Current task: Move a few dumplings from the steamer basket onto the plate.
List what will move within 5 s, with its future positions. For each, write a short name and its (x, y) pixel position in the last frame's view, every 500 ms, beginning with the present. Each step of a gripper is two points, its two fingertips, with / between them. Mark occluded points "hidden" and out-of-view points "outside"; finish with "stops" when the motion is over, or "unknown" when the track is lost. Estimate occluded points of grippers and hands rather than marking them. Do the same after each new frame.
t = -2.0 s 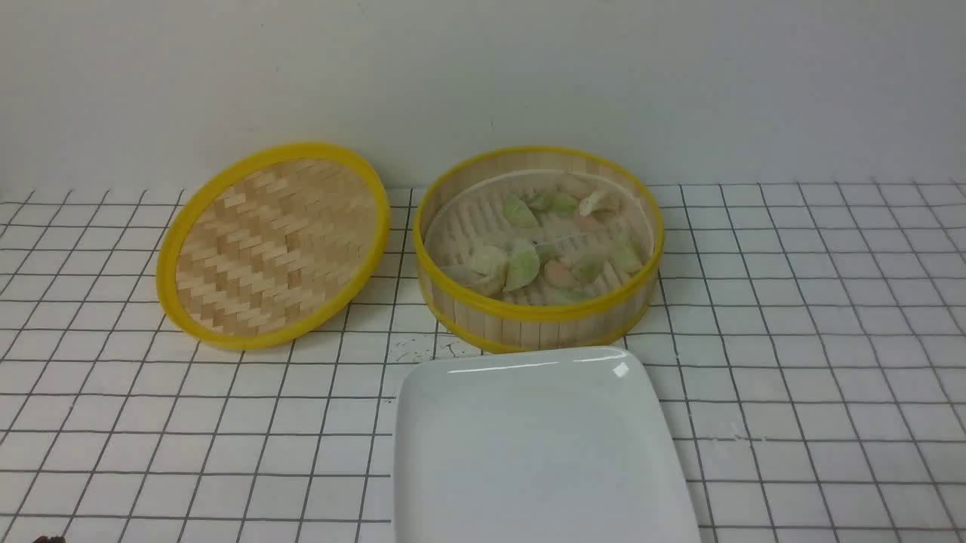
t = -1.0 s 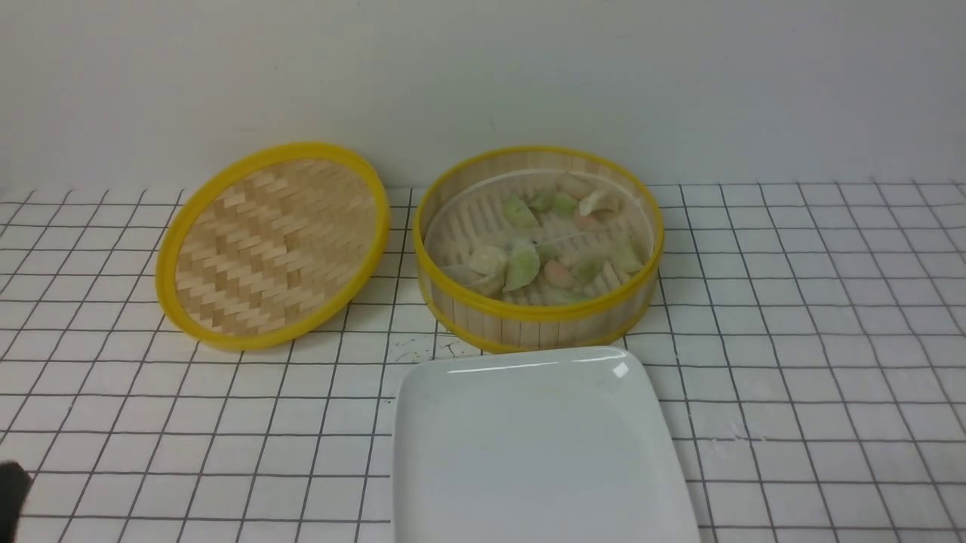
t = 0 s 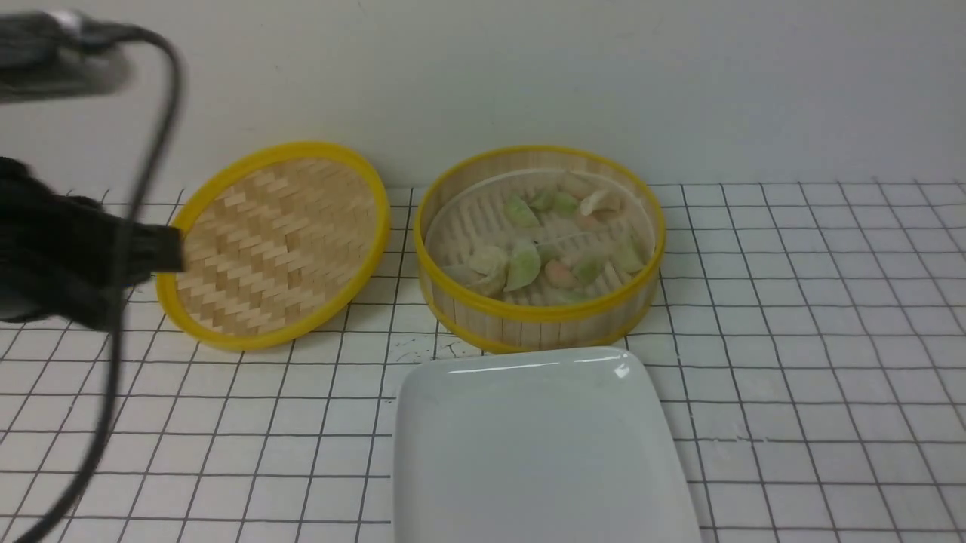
white dumpling: (474, 279) (474, 279) (474, 279) (477, 284) (474, 201) (464, 349) (506, 513) (545, 541) stops
robot's left gripper: (133, 260)/(133, 260) (424, 264)/(424, 264) (495, 253)/(507, 258) (482, 282)/(507, 291) (489, 192)/(506, 197) (475, 392)/(493, 401) (494, 454)/(534, 491) (390, 347)/(390, 347) (202, 356)/(202, 356) (144, 380)/(144, 380) (143, 381)/(143, 381)
robot's right gripper: outside outside outside outside outside outside (907, 311)/(910, 311) (683, 178)/(706, 175) (575, 240)/(620, 224) (564, 264)/(600, 252) (575, 237)/(579, 236)

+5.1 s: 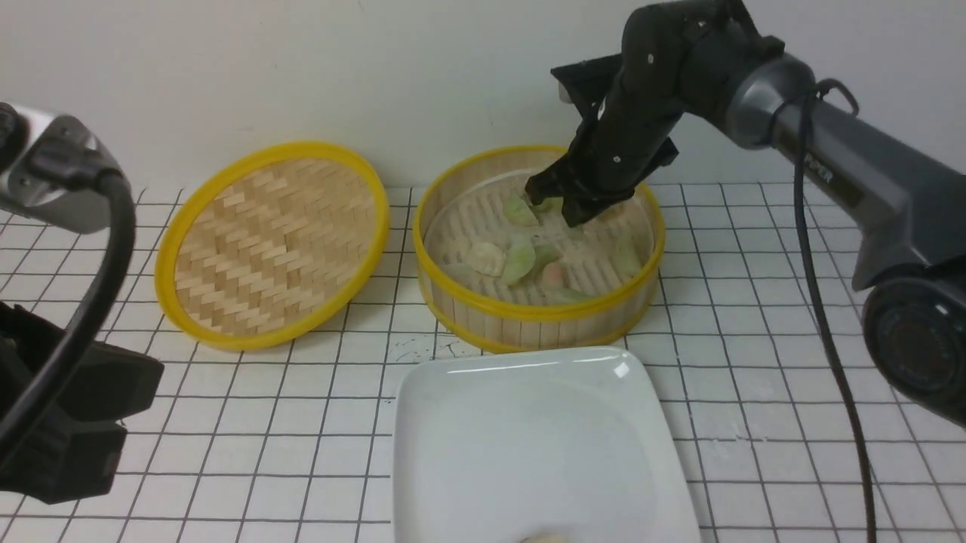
green dumpling: (575, 262) (576, 263) (579, 267) (581, 271) (572, 317) (545, 443) stops
pink dumpling: (554, 276) (554, 276) (552, 276) (551, 276) (551, 276) (551, 276) (552, 276) (558, 233) (576, 267) (587, 431) (580, 456)
robot's left gripper: (143, 381)/(143, 381) (134, 390)/(134, 390) (125, 395)/(125, 395) (115, 414)/(115, 414) (120, 407)/(120, 407) (128, 393)/(128, 393) (119, 409)/(119, 409) (115, 422)/(115, 422) (119, 426)/(119, 426) (126, 395)/(126, 395) (148, 353)/(148, 353)
robot's right gripper: (573, 217)/(576, 216) (584, 187)/(584, 187) (564, 240)/(589, 232) (574, 257)/(589, 253) (560, 345)/(579, 340) (523, 331)/(574, 310) (543, 271)/(593, 258) (551, 238)/(568, 233) (560, 254)/(582, 250) (562, 411)/(601, 398) (683, 266)/(702, 260)

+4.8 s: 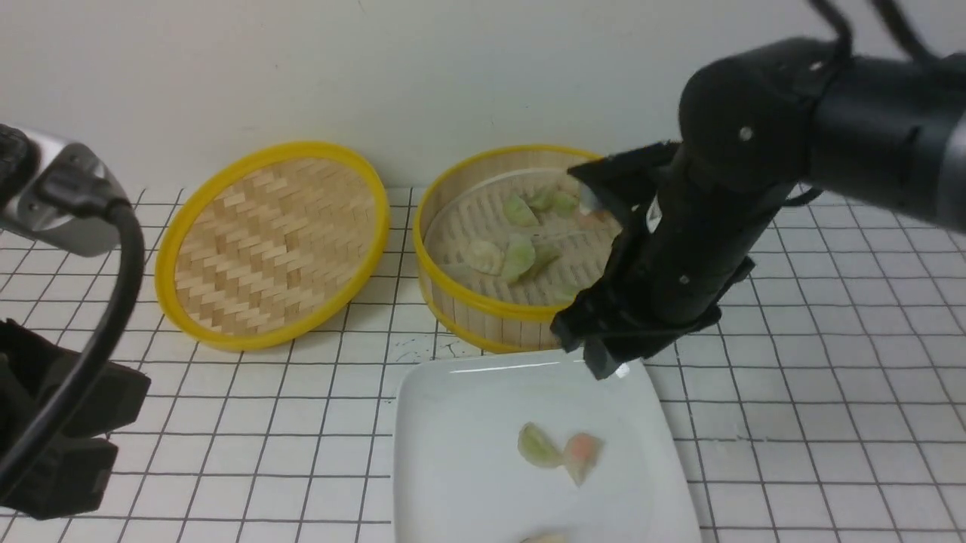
robot's left gripper: (126, 396)/(126, 396) (173, 287)/(173, 287) (192, 264)/(192, 264) (81, 345)/(81, 345) (59, 368)/(59, 368) (36, 495)/(36, 495) outside stops
robot's right gripper: (594, 373)/(635, 355) outside outside outside outside outside outside outside outside outside outside

